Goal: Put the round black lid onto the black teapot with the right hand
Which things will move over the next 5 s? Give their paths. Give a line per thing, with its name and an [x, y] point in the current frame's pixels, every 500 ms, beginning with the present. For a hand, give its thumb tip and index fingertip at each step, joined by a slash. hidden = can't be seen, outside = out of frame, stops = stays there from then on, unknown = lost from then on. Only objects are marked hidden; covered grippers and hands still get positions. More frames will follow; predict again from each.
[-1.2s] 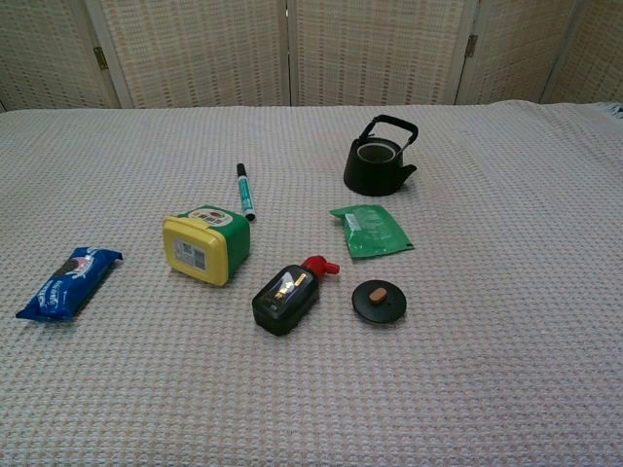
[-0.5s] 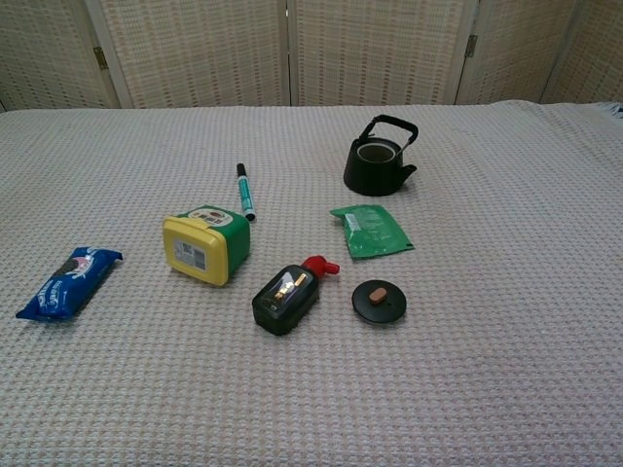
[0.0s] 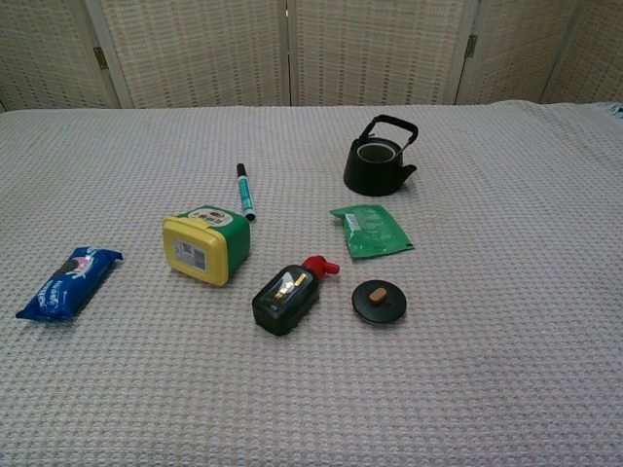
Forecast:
round black lid with brown knob: [379, 302] [379, 302] [379, 302] [379, 302] [379, 302] [379, 300] [388, 264] [401, 177] [388, 142] [381, 138] [377, 145]
five-fingered robot hand: outside [530, 304]/[440, 205] [440, 330]/[362, 253] [413, 334]/[352, 277] [399, 336]/[348, 286] [389, 330]/[350, 289] [394, 290]/[361, 256] [403, 199]/[380, 174] [390, 163]/[369, 137] [385, 158]/[366, 130] [384, 159]/[362, 130]

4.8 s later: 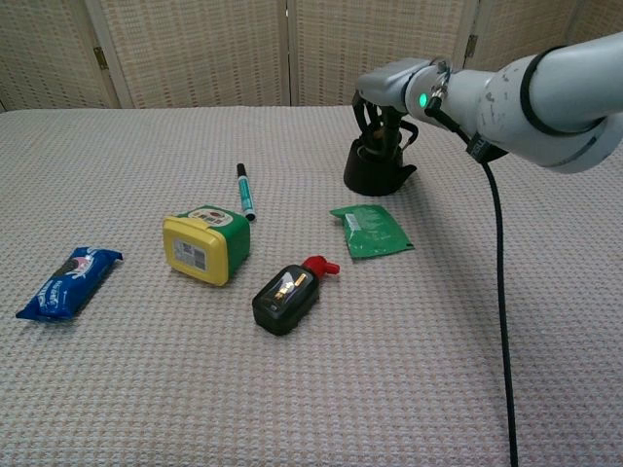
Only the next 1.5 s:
five-fingered robot hand: [384, 160]/[365, 132] [384, 159]/[356, 127] [390, 134]/[363, 100] [565, 129]/[523, 71]

